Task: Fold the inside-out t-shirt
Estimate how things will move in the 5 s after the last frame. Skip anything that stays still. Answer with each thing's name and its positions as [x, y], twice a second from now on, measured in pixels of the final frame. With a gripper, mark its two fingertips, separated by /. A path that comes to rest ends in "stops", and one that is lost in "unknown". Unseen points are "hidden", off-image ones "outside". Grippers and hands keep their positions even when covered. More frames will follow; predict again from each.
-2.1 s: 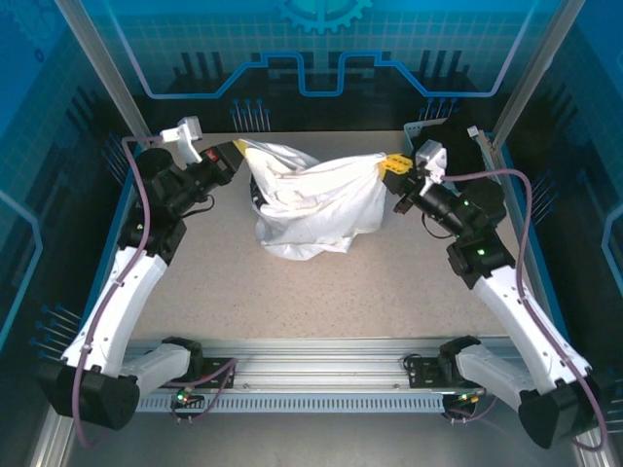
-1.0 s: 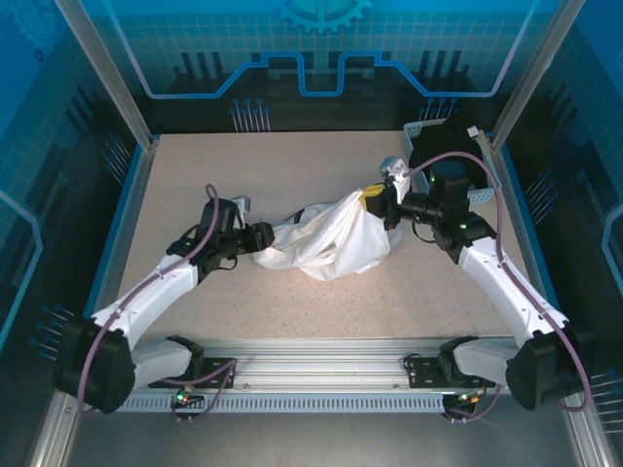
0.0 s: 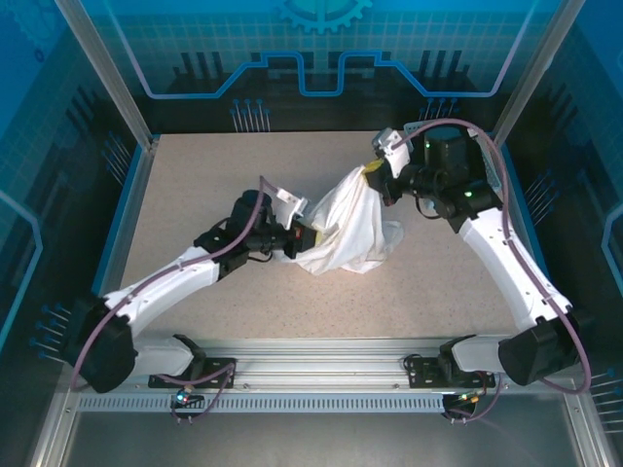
white t-shirt: [344, 228] [354, 216] [348, 237] [343, 246] [338, 247] [341, 250] [344, 250] [349, 249] [348, 247] [347, 244] [344, 242]
robot's left gripper: [320, 235]/[320, 235] [314, 198]/[314, 198] [310, 218]/[310, 219] [306, 221]/[306, 221] [274, 220]/[274, 220] [272, 229]/[281, 231] [300, 253]/[318, 262] [326, 263]/[326, 263] [328, 222]/[328, 222] [326, 227]/[326, 227] [320, 225]/[320, 225]
robot's right gripper: [364, 172]/[364, 171] [371, 156]/[385, 147] [342, 258]/[352, 248] [328, 257]/[341, 247] [345, 232]/[345, 232] [340, 239]/[341, 238] [340, 234]/[340, 234] [341, 235]/[341, 234] [348, 211]/[354, 207] [339, 266]/[349, 253] [325, 255]/[326, 254]

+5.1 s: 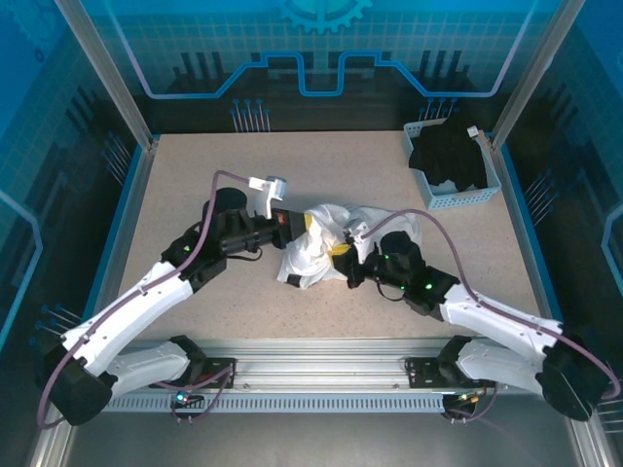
white t-shirt: [344, 242] [342, 242] [343, 245] [343, 244] [342, 245] [340, 248] [338, 251] [335, 253] [331, 254] [336, 259] [342, 261]
robot's left gripper: [310, 218]/[311, 218] [285, 214]/[288, 214] [269, 239]/[288, 241] [305, 251]/[315, 252] [310, 245]/[311, 245] [302, 241]/[302, 241] [305, 237]/[305, 237] [304, 233]/[304, 233] [282, 214]/[282, 214] [274, 231]/[286, 231] [290, 258]/[310, 261]
robot's right gripper: [330, 253]/[331, 252] [333, 255]/[333, 255] [326, 255]/[326, 254] [325, 254]/[326, 254] [332, 250]/[332, 250] [339, 229]/[340, 229] [345, 255]/[353, 244] [306, 277]/[319, 258] [326, 257]/[326, 257] [327, 262]/[327, 262] [328, 264]/[328, 264]

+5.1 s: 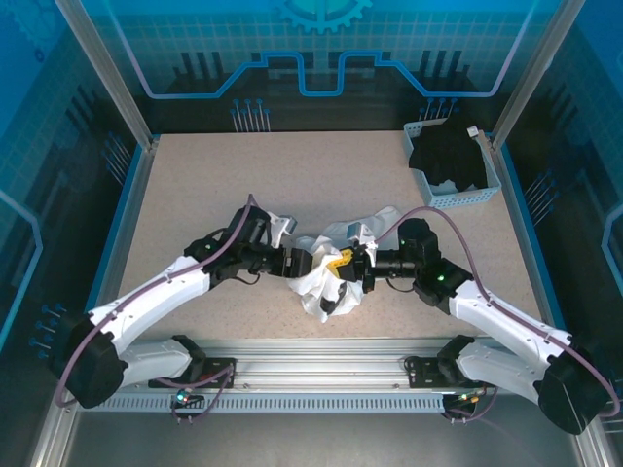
robot's left gripper: [293, 261]/[312, 265] [316, 253]/[316, 253] [307, 244]/[308, 244] [306, 247]/[306, 247] [304, 244]/[304, 244] [301, 247]/[301, 247] [293, 257]/[294, 257] [299, 258]/[299, 258] [302, 253]/[302, 253] stops
robot's right gripper: [328, 264]/[329, 263] [340, 258]/[340, 258] [346, 251]/[347, 250] [359, 242]/[371, 233] [319, 278]/[327, 258] [318, 264]/[318, 264] [321, 266]/[321, 266] [319, 263]/[323, 256] [325, 283]/[329, 267] [310, 283]/[316, 267] [300, 277]/[309, 260]

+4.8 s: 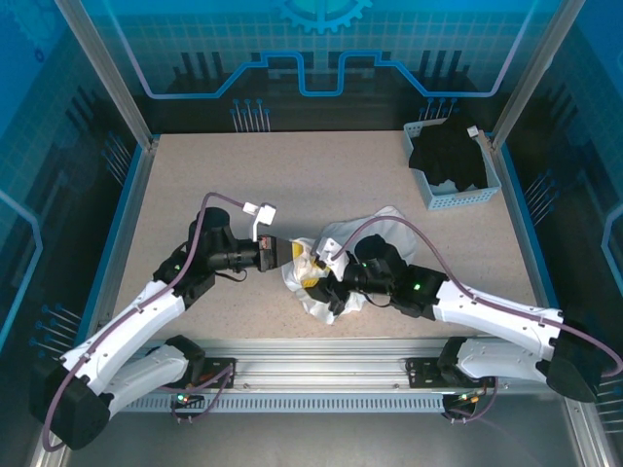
robot's left gripper: [302, 249]/[302, 249] [302, 248]/[302, 248] [297, 244]/[302, 245] [287, 251]/[302, 254] [303, 257]/[313, 260] [304, 258]/[316, 262] [304, 258]/[316, 263] [307, 262]/[317, 266] [311, 262]/[311, 262] [297, 227]/[297, 227] [294, 238]/[294, 238]
robot's right gripper: [303, 282]/[311, 264] [298, 269]/[303, 261] [312, 265]/[312, 265] [337, 263]/[338, 263] [342, 271]/[342, 271] [343, 269]/[344, 269] [343, 269]/[344, 268] [344, 268]/[344, 267] [345, 269]/[345, 268] [354, 268]/[354, 268] [345, 298]/[347, 291]

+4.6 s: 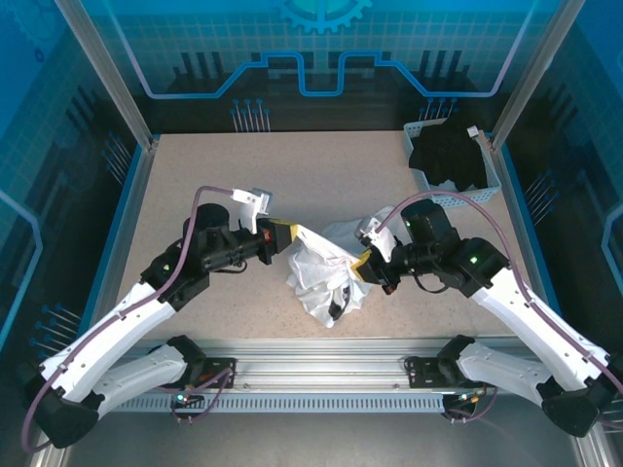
white t-shirt: [340, 264] [339, 268] [338, 272] [336, 271] [331, 237] [328, 230] [327, 264] [327, 265] [330, 227] [330, 236] [328, 259]
robot's left gripper: [296, 227]/[296, 227] [293, 250]/[294, 250] [255, 264]/[282, 265] [296, 259]/[311, 259] [297, 210]/[297, 210] [280, 235]/[293, 238] [265, 239]/[291, 238] [291, 236]/[304, 236] [280, 189]/[280, 189] [246, 202]/[247, 202] [248, 257]/[266, 254]
robot's right gripper: [354, 269]/[354, 268] [344, 308]/[345, 298] [350, 254]/[363, 246] [347, 247]/[351, 245] [349, 187]/[350, 187] [380, 220]/[383, 219] [369, 244]/[385, 238] [355, 237]/[371, 231] [379, 193]/[379, 193] [403, 217]/[409, 215] [357, 260]/[372, 253]

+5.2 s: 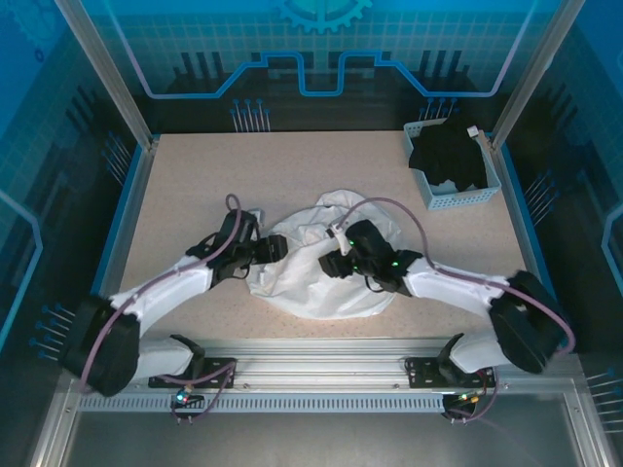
robot's left gripper: [262, 248]/[283, 246] [276, 239]/[284, 239] [281, 223]/[281, 223] [280, 218]/[280, 218] [275, 219]/[275, 219] [270, 218]/[271, 218] [258, 218]/[265, 218] [269, 236]/[289, 243] [297, 232]/[313, 237] [302, 227]/[303, 227] [297, 231]/[297, 231]
robot's right gripper: [324, 258]/[339, 248] [341, 272]/[342, 272] [329, 260]/[342, 250] [314, 228]/[323, 222] [320, 203]/[320, 203] [321, 217]/[321, 217] [308, 221]/[308, 221] [302, 207]/[303, 207] [299, 205]/[300, 205] [312, 210]/[320, 205] [317, 239]/[328, 230]

